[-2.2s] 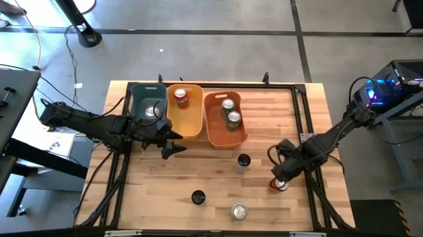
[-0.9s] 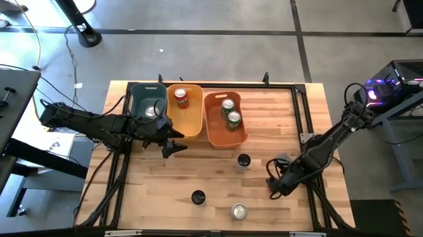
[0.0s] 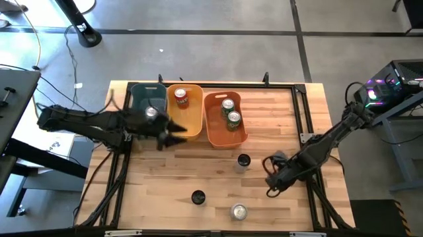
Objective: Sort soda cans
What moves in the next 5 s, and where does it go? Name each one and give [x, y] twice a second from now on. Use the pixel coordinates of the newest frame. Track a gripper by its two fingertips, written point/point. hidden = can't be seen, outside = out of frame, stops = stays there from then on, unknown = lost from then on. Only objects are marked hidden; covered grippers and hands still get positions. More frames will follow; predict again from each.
red soda can: hidden [247, 120] [195, 100] [187, 108] [192, 117] hidden hidden hidden hidden hidden hidden
robot's left gripper: [187, 131]/[187, 141] [168, 95]/[161, 105] [142, 87]/[127, 100] [148, 90]/[140, 101] [155, 90]/[151, 99] [162, 92]/[160, 101] [163, 93]/[160, 102] [163, 95]/[161, 104] stops
robot's right gripper: [273, 181]/[283, 174] [247, 128]/[257, 121] [194, 106]/[201, 99] [187, 112]/[194, 103] [194, 121]/[200, 112] [195, 121]/[202, 111] [193, 120]/[202, 111] [190, 117]/[199, 109] [189, 115]/[198, 107] [189, 117]/[198, 108] [191, 117]/[201, 105]

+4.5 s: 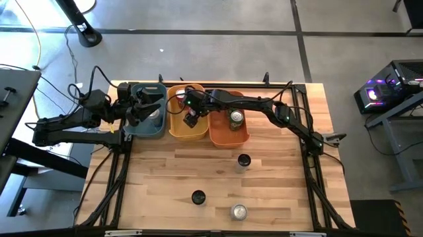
red soda can: hidden hidden hidden [192, 124] [192, 124] [193, 124] [192, 122] [188, 112] [184, 102] [187, 102] [190, 103]
robot's left gripper: [164, 96]/[161, 105] [164, 96]/[161, 105] [163, 97]/[161, 107] [182, 114]/[187, 120] [188, 122]/[198, 126] [189, 125]/[200, 129] [185, 124]/[194, 129] [187, 114]/[195, 120] [181, 99]/[187, 111] [187, 99]/[191, 112] [188, 98]/[192, 112]
robot's right gripper: [189, 117]/[198, 108] [191, 117]/[201, 105] [194, 114]/[204, 103] [210, 93]/[221, 79] [220, 92]/[232, 79] [218, 90]/[230, 78] [216, 90]/[229, 77] [213, 87]/[225, 73] [205, 99]/[211, 83] [193, 106]/[198, 90] [189, 112]/[193, 97]

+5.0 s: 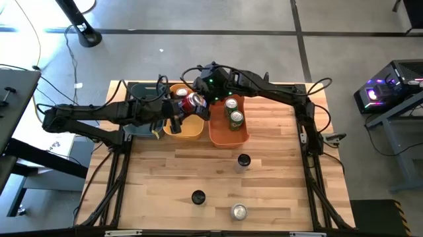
red soda can: [190, 103] [194, 100] [197, 98] [198, 95] [192, 93] [185, 94] [187, 97] [183, 98] [181, 100] [183, 99] [185, 99]
robot's left gripper: [188, 98]/[192, 112] [189, 99]/[192, 113] [184, 96]/[191, 114] [167, 95]/[174, 107] [173, 99]/[170, 107] [174, 99]/[172, 110] [173, 97]/[171, 109] [176, 97]/[174, 111] [182, 99]/[179, 113] [179, 98]/[178, 110] [178, 97]/[184, 106]
robot's right gripper: [189, 112]/[193, 97] [189, 113]/[192, 101] [196, 103]/[199, 91] [209, 100]/[213, 88] [190, 94]/[191, 83] [185, 103]/[186, 89] [192, 101]/[194, 87] [188, 106]/[189, 92] [187, 107]/[188, 93] [193, 97]/[198, 80] [220, 80]/[228, 65]

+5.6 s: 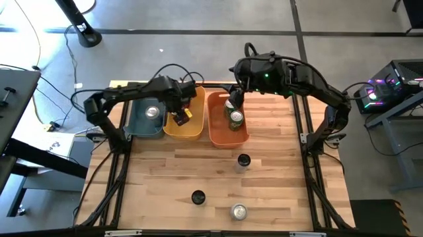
robot's left gripper: [173, 109]/[179, 118] [177, 109]/[182, 118] [177, 107]/[184, 119] [175, 95]/[184, 107] [186, 128]/[191, 142] [188, 123]/[192, 138] [186, 121]/[190, 136] [183, 118]/[189, 133] stops
robot's right gripper: [221, 85]/[229, 71] [221, 89]/[229, 74] [221, 89]/[229, 74] [223, 90]/[230, 75] [237, 96]/[244, 82] [253, 107]/[261, 95] [264, 132]/[264, 131] [247, 141]/[247, 141] [236, 142]/[236, 142] [244, 141]/[244, 141] [241, 141]/[241, 141]

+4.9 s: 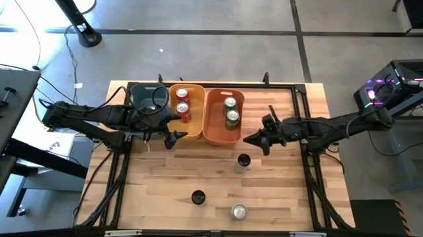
silver soda can: [239, 212] [239, 212] [239, 212] hidden [239, 212] [239, 212] [239, 212] hidden hidden [204, 165] [191, 144]
robot's left gripper: [182, 118]/[188, 133] [181, 118]/[189, 130] [184, 130]/[187, 144] [183, 138]/[182, 154] [182, 138]/[182, 153] [182, 138]/[182, 153] [182, 138]/[182, 153] [182, 138]/[182, 154] [173, 124]/[168, 141] [151, 107]/[144, 124] [151, 113]/[155, 126]
robot's right gripper: [243, 140]/[243, 140] [232, 150]/[232, 147] [225, 180]/[227, 169] [229, 200]/[237, 184] [238, 221]/[247, 206] [236, 219]/[243, 203] [236, 218]/[243, 204] [231, 212]/[237, 200] [233, 208]/[237, 195] [214, 181]/[220, 167] [184, 146]/[190, 132]

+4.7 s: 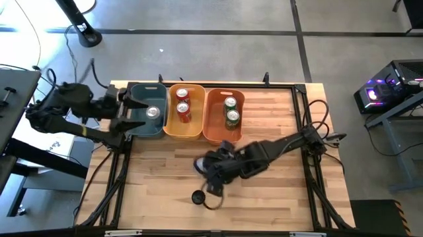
silver soda can: [204, 165] [183, 131] [179, 125] [180, 122] [171, 117] [155, 104] [145, 92] [144, 91] [146, 92] [148, 93] [150, 94]
robot's left gripper: [150, 106]/[147, 122] [154, 115]/[157, 130] [173, 116]/[174, 135] [184, 116]/[187, 132] [177, 118]/[179, 131] [159, 99]/[166, 108] [143, 90]/[154, 92] [141, 91]/[153, 90] [141, 92]/[153, 90] [143, 94]/[156, 91] [144, 92]/[157, 90]
robot's right gripper: [205, 174]/[209, 160] [183, 133]/[189, 120] [183, 132]/[185, 119] [186, 130]/[186, 117] [183, 121]/[186, 102] [191, 98]/[198, 82] [186, 100]/[193, 85] [185, 100]/[192, 86] [184, 102]/[192, 88] stops

